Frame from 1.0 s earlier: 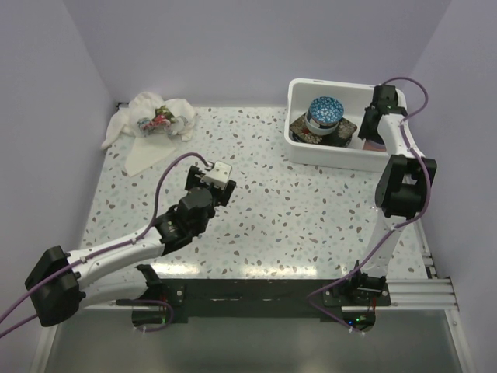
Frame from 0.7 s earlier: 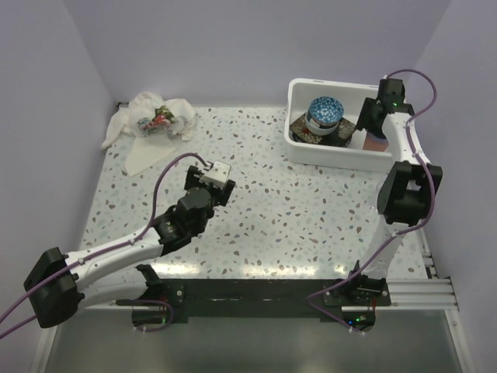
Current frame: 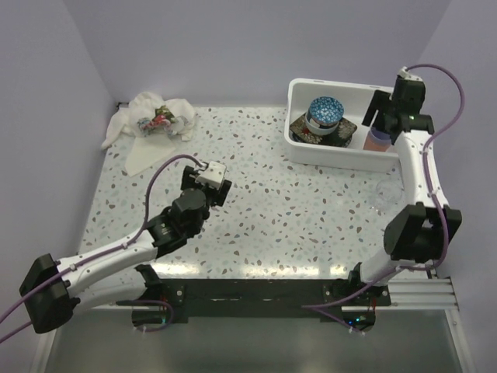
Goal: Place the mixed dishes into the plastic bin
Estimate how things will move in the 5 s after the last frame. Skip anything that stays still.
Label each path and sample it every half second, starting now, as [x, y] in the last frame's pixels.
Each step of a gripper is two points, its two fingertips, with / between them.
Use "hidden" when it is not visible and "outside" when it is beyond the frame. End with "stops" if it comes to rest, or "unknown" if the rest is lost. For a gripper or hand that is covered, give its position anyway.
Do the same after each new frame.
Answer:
clear glass cup: [386, 195] [386, 195] [386, 195] [386, 194] [383, 183] [378, 141] [381, 115] [388, 118] [383, 127] [381, 133] [382, 133]
robot's left gripper: [198, 170]/[222, 179] [191, 166]/[216, 174] [190, 167]/[215, 174] [190, 167]/[215, 174] [191, 168]/[216, 175] [192, 168]/[217, 175] [193, 169]/[218, 176] [193, 169]/[218, 176] [193, 169]/[218, 176] [193, 169]/[218, 176] [184, 167]/[211, 173]
robot's right gripper: [370, 121]/[393, 128] [392, 164]/[415, 179] [395, 195]/[407, 207] [393, 197]/[397, 201] [397, 195]/[397, 195] [385, 141]/[385, 141] [401, 115]/[402, 115] [401, 126]/[401, 126] [398, 130]/[401, 132] [393, 127]/[406, 136] [404, 123]/[438, 139]

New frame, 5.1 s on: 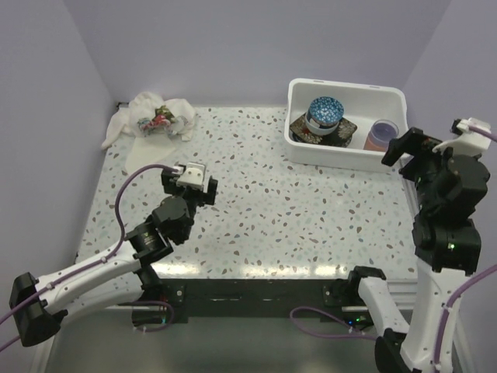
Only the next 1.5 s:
robot's left gripper: [181, 169]/[210, 175] [153, 180]/[186, 182] [143, 193]/[175, 192] [145, 193]/[176, 192]
robot's right gripper: [394, 138]/[430, 151] [389, 187]/[426, 198] [376, 201]/[409, 211] [374, 202]/[407, 212]

